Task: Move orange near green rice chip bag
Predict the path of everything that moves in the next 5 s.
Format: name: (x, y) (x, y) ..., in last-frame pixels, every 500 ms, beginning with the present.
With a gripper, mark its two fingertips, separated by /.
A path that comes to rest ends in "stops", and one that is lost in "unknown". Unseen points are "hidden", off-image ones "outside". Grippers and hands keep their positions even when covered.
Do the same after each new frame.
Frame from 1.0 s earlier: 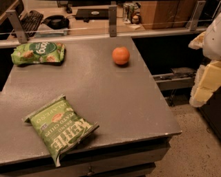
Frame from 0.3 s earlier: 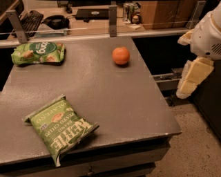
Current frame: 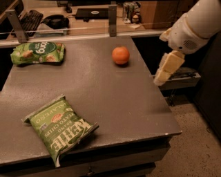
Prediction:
orange: (121, 56) (121, 56) (121, 56) (121, 56) (122, 52) (123, 49) (119, 51) (107, 57) (93, 59) (86, 57) (79, 54)
robot gripper: (157, 83)/(161, 38) (135, 72)/(144, 38) (121, 67)/(133, 38) (115, 65)/(124, 45) (115, 59)/(121, 47) (116, 55)/(121, 44) (114, 58)/(118, 46) (102, 65)/(107, 52) (89, 68)/(94, 54) (81, 65)/(86, 51) (75, 62)/(79, 49)

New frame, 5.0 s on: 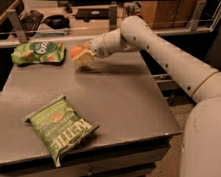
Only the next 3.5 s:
orange: (79, 54) (71, 55) (67, 58) stops
robot gripper: (75, 62)/(79, 49) (66, 63)/(71, 50) (61, 65)/(67, 52) (60, 65)/(66, 53) (59, 68)/(68, 50) (62, 71)/(75, 45) (88, 68)/(100, 41) (112, 65)/(121, 37)

